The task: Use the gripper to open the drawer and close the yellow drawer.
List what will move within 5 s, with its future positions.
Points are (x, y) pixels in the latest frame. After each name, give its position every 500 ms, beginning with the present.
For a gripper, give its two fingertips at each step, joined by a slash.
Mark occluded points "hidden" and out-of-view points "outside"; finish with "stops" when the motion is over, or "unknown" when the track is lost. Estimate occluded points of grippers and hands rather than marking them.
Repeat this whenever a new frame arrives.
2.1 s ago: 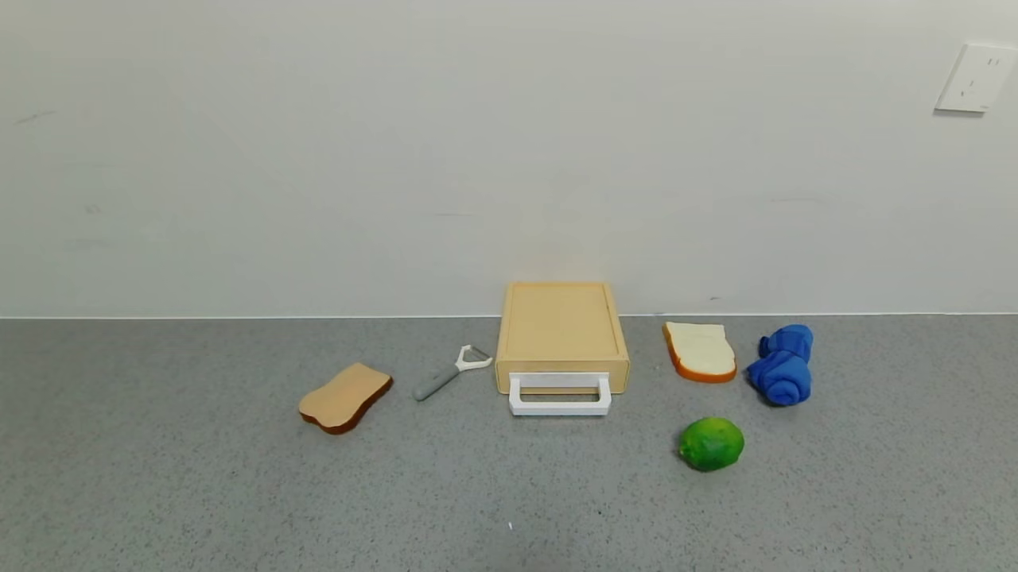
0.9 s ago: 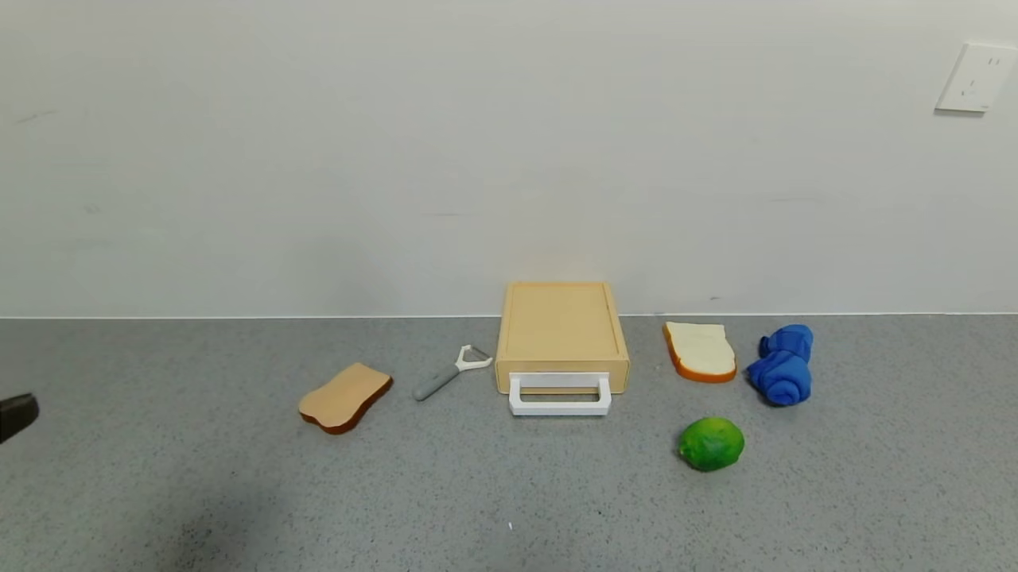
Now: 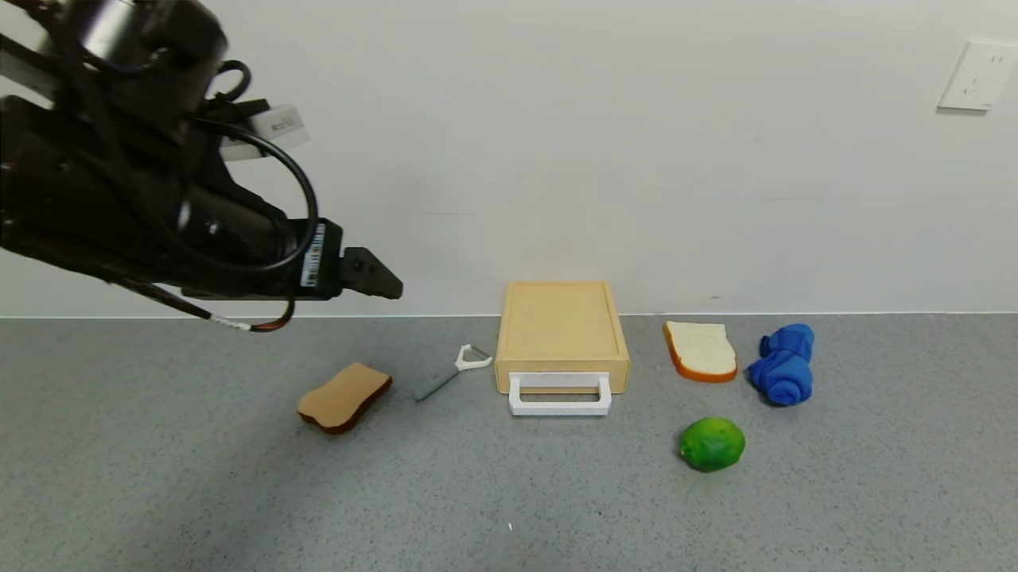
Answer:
robot's left gripper: (319, 296)/(411, 296) (422, 325)/(506, 319) (483, 351)/(542, 348) (518, 352)/(522, 352) (526, 351)/(530, 350) (545, 375)/(549, 375) (553, 388)/(556, 387) (556, 390)/(560, 389) (556, 395)/(559, 395) (553, 395)/(557, 395) (553, 410)/(556, 410)

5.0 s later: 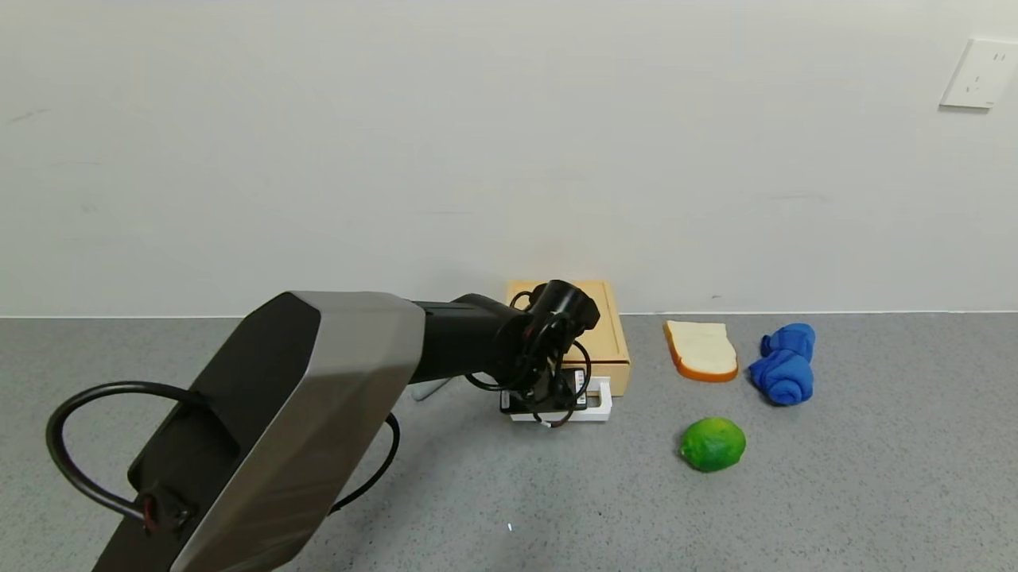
yellow drawer with white handle: (563, 350) (563, 363) (563, 376) (563, 388) (563, 403) (564, 415) (564, 425) stops
robot's left gripper: (553, 410)/(556, 410) (551, 433)/(554, 433) (548, 453)/(552, 453) (548, 474)/(552, 474) (549, 493)/(554, 492) (549, 511)/(554, 511) (549, 523)/(554, 523) (552, 507)/(557, 507) (517, 444)/(523, 444) (446, 364)/(450, 364) (454, 338)/(458, 338)

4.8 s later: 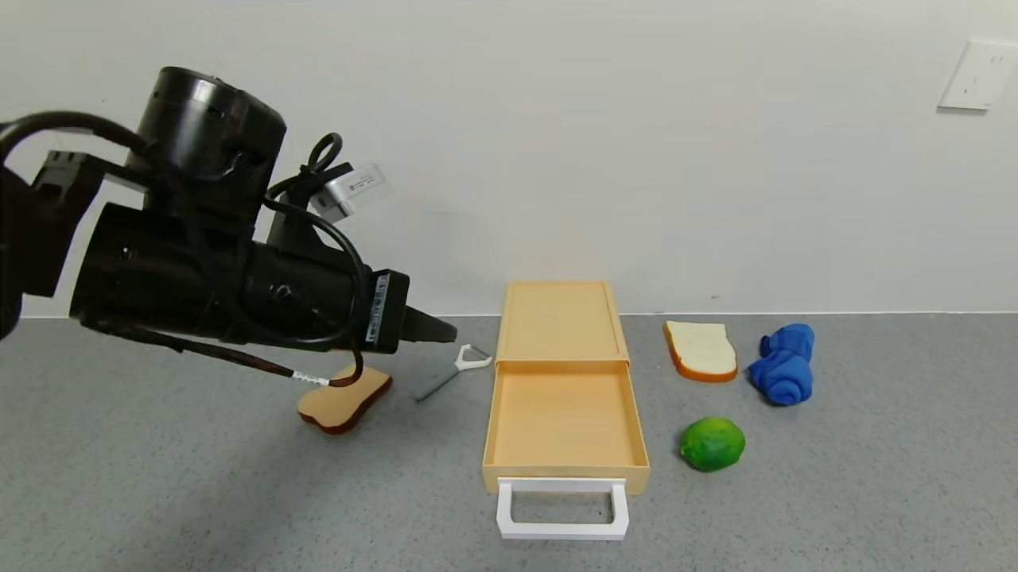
robot's left gripper: (455, 339)/(458, 339) (449, 345)/(452, 345) (449, 345)/(453, 345) (492, 373)/(497, 373) (517, 437)/(522, 436) (527, 466)/(532, 466) (548, 500)/(553, 500) (552, 509)/(557, 509) (556, 513)/(560, 513) (560, 513)/(564, 513) (562, 505)/(567, 505)

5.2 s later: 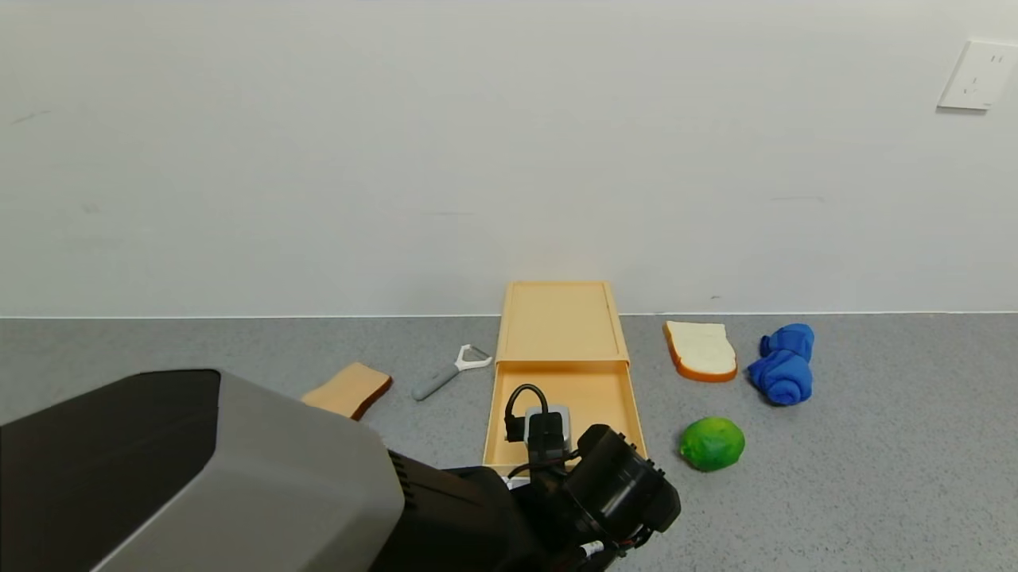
yellow drawer with white handle: (565, 432) (565, 426) (564, 415) (564, 403) (563, 391) (563, 374) (563, 364) (563, 355) (562, 350) stops
robot's left gripper: (563, 502)/(568, 501) (563, 481)/(568, 480) (561, 462)/(565, 462) (560, 442)/(564, 442) (558, 427)/(562, 427) (563, 406)/(566, 406) (558, 394)/(562, 393) (558, 381)/(561, 381) (557, 375)/(561, 375) (557, 371)/(561, 371) (551, 362)/(555, 362)

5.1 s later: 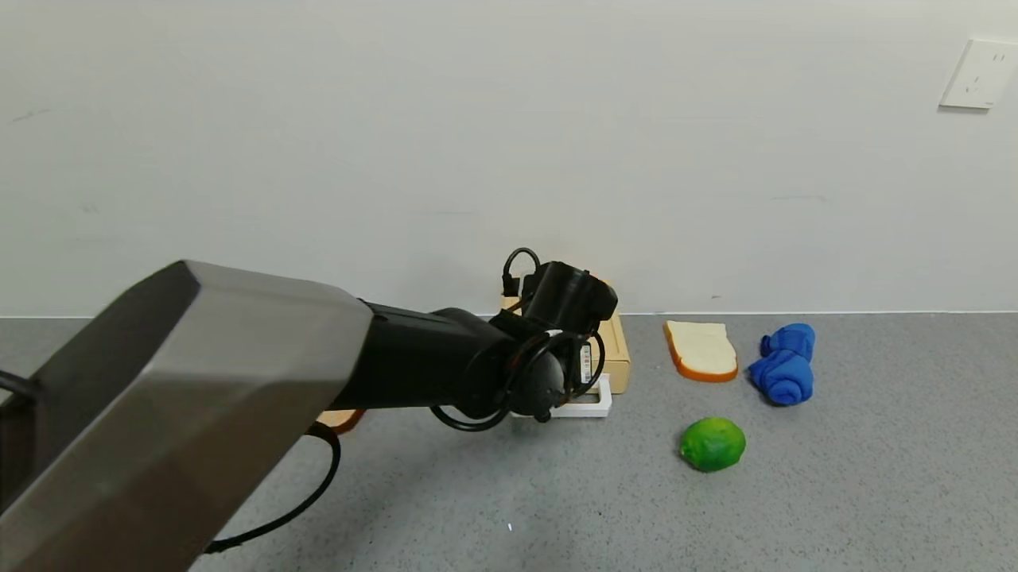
robot's left gripper: (548, 360)/(552, 360) (533, 346)/(538, 347) (495, 329)/(498, 329) (446, 336)/(478, 343) (422, 326)/(475, 339) (378, 308)/(439, 328) (286, 307)/(358, 325) (174, 341)/(264, 360) (4, 413)/(113, 453) outside outside

